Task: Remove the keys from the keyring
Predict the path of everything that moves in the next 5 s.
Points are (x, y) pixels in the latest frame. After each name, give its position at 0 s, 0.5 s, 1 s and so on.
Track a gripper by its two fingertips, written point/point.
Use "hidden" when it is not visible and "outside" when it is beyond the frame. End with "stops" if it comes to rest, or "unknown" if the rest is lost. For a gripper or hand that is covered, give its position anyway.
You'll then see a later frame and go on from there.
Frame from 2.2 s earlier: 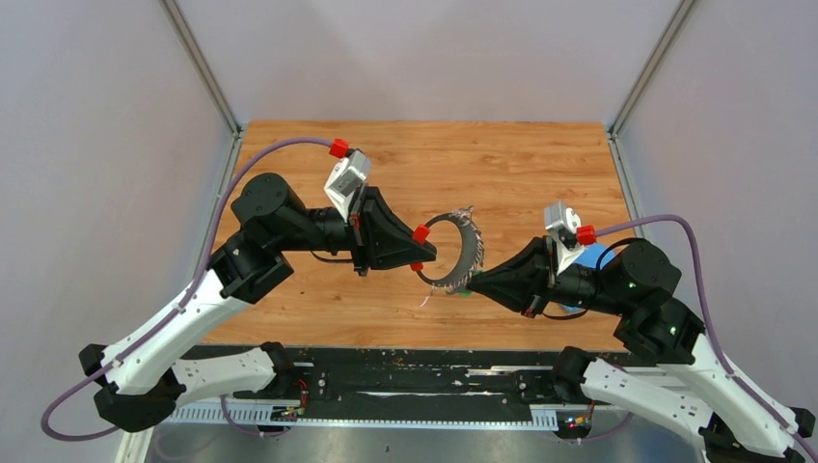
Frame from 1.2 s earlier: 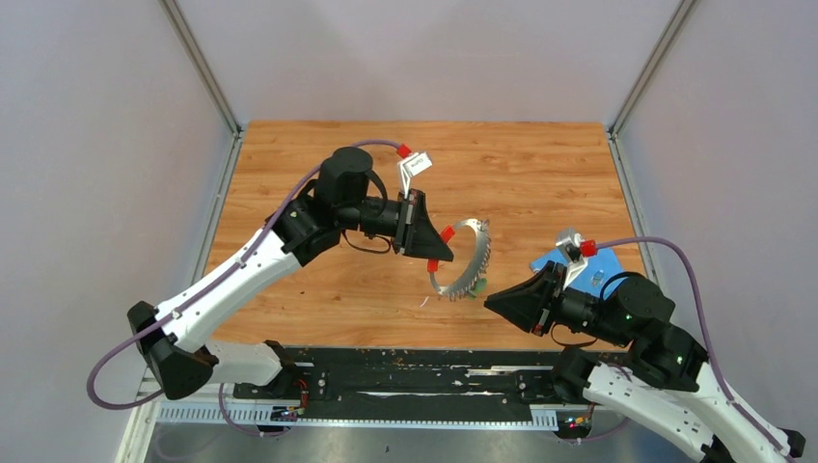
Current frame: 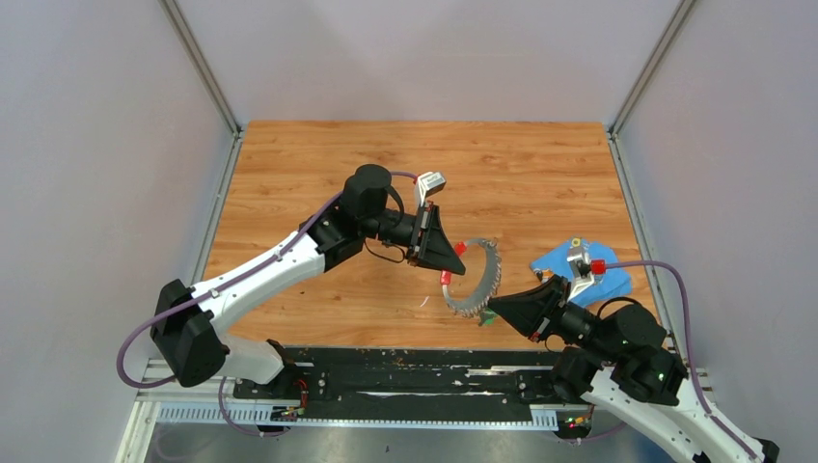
key with green tag: (487, 317) hidden (472, 301) (484, 317) (481, 324) (482, 330) (487, 324) stops
robot's left gripper: (464, 270)/(465, 270) (467, 269)/(468, 269) (469, 270)/(469, 270) (470, 270)/(470, 270) (473, 275)/(473, 275) (473, 277)/(474, 277) (473, 277)/(474, 277) (480, 272)/(480, 271) stops
robot's right gripper: (489, 300)/(489, 299) (486, 302)/(486, 301) (484, 300)/(484, 300) (484, 301)/(484, 301) (481, 311)/(481, 311) (481, 317)/(481, 317) (490, 312)/(490, 312) (500, 306)/(500, 306) (496, 304)/(496, 303) (491, 304)/(492, 302) (489, 306)/(490, 303)

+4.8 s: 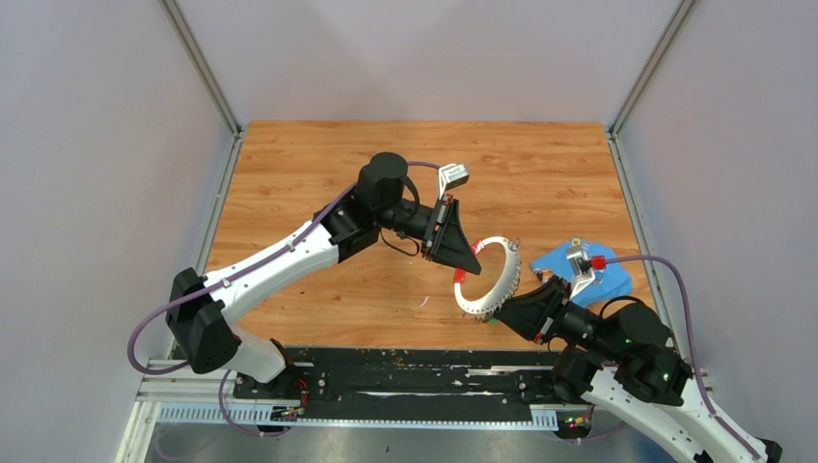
large metal keyring with red grip: (487, 276) (488, 276) (481, 265) (474, 267) (473, 266) (477, 265) (474, 257) (474, 251) (473, 253) (479, 258) (482, 259)
key with green tag: (492, 318) (484, 320) (484, 311) (497, 303) (501, 291) (501, 281) (500, 276) hidden (486, 287) (491, 290) (496, 294)
robot's left gripper: (481, 270)/(481, 270) (482, 270)/(482, 270) (476, 257)/(476, 257) (466, 260)/(466, 260) (465, 261)/(466, 260) (470, 261)/(471, 261) (469, 254)/(469, 254) (468, 245)/(469, 245) (467, 248)/(467, 247) (474, 252)/(474, 252) (475, 252)/(475, 253)
robot's right gripper: (489, 306)/(490, 304) (490, 305)/(490, 304) (495, 301)/(495, 301) (506, 291)/(506, 291) (508, 278)/(508, 278) (508, 262)/(508, 262) (505, 265)/(505, 265) (504, 277)/(509, 275) (493, 283)/(495, 281) (493, 285)/(494, 283) (503, 290)/(503, 289)

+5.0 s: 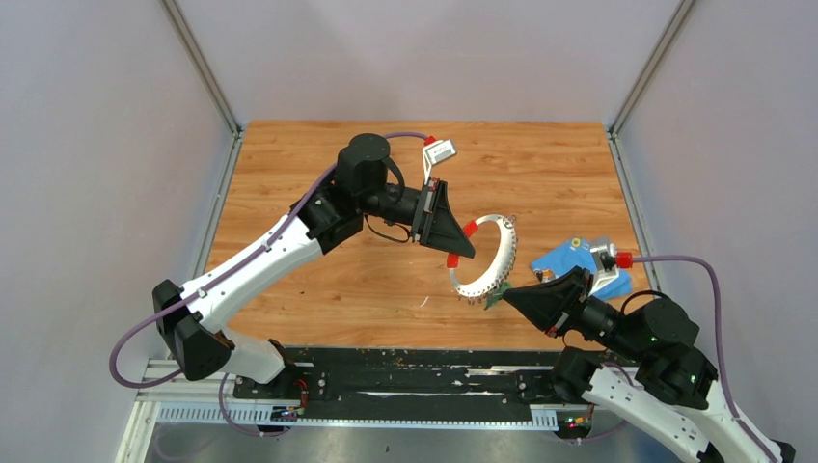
robot's right gripper: (504, 291)/(504, 290) (494, 299)/(494, 298) (483, 291)/(484, 290) (476, 292)/(477, 289) (480, 293)/(481, 290) (485, 294)/(486, 290) (487, 297)/(489, 293) (498, 299)/(499, 295) (505, 293)/(507, 289) (502, 288)/(505, 283) (510, 286)/(513, 281)

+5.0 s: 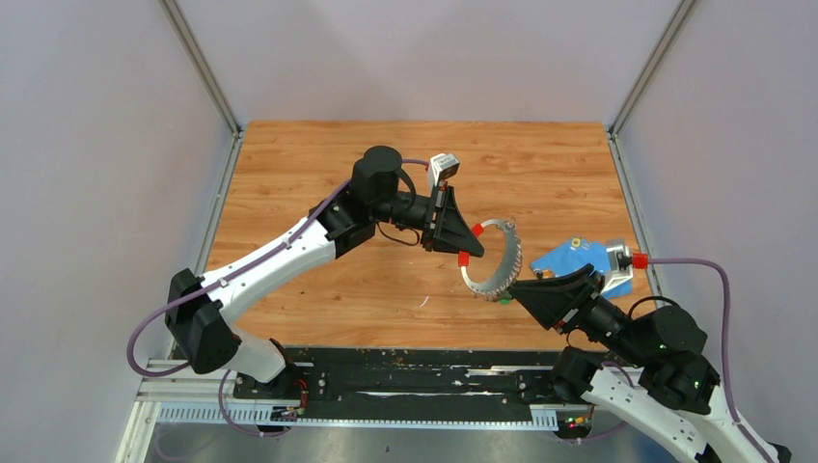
key with green tag: (505, 299) (507, 299) (503, 300) (501, 300) (501, 298) hidden hidden (499, 310) (510, 307) (514, 297) (518, 288)
robot's right gripper: (511, 286)/(515, 281) (513, 293)/(516, 289) (509, 294)/(512, 291) (502, 292)/(504, 289) (501, 286)/(503, 284) (500, 284)/(501, 282) (496, 285)/(498, 284) (496, 287)/(496, 287) (511, 282)/(511, 282) (514, 273)/(514, 273) (519, 262)/(519, 262)

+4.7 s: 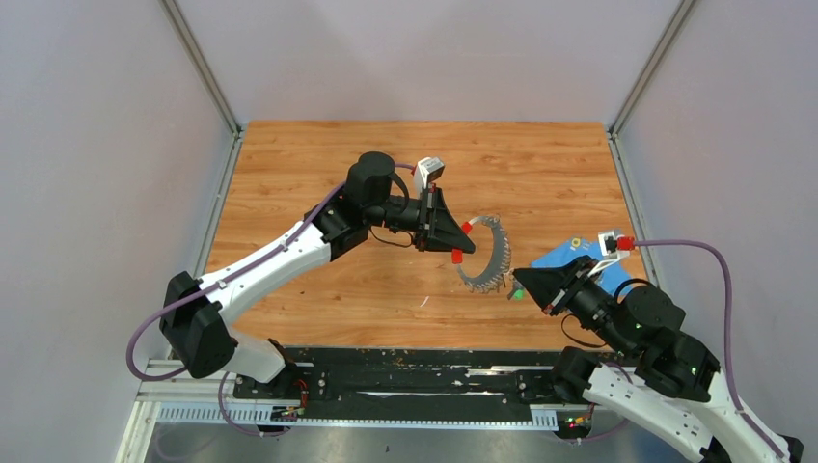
large metal keyring with red grip: (482, 253) (487, 253) (493, 254) (493, 247) (485, 243) (476, 246) (468, 252) (462, 262) (451, 277) (437, 283) (423, 260)
key with green tag: (516, 293) (519, 283) (523, 277) (517, 271) (503, 267) (489, 271) (476, 276) (465, 282) (458, 281) (460, 270) (469, 253)
robot's left gripper: (473, 247)/(474, 246) (479, 251)/(479, 250) (487, 253)/(488, 252) (490, 241)/(491, 240) (488, 237)/(489, 236) (482, 238)/(484, 238) (470, 249)/(472, 249) (466, 261)/(468, 261) (454, 279)/(456, 280) (430, 276)/(432, 276) (410, 245)/(411, 245)
robot's right gripper: (516, 268)/(516, 268) (520, 258)/(520, 258) (524, 252)/(524, 252) (519, 246)/(519, 246) (502, 244)/(502, 244) (484, 246)/(484, 246) (472, 255)/(472, 255) (467, 260)/(467, 260) (461, 265)/(461, 265) (472, 257)/(472, 257) (489, 254)/(489, 254)

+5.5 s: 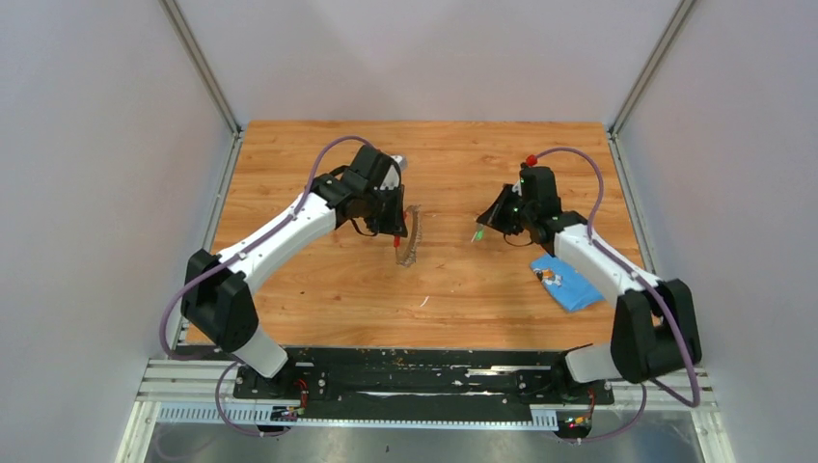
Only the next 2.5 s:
key with green tag: (478, 235) (467, 229) (452, 226) stops
robot's left gripper: (404, 233)/(406, 233) (399, 228)/(400, 228) (391, 224)/(393, 224) (352, 207)/(388, 208) (327, 203)/(367, 205) (321, 206)/(362, 209)
robot's right gripper: (479, 219)/(479, 219) (472, 209)/(479, 212) (478, 200)/(498, 207) (489, 199)/(512, 205) (501, 200)/(532, 207) (511, 207)/(545, 213)

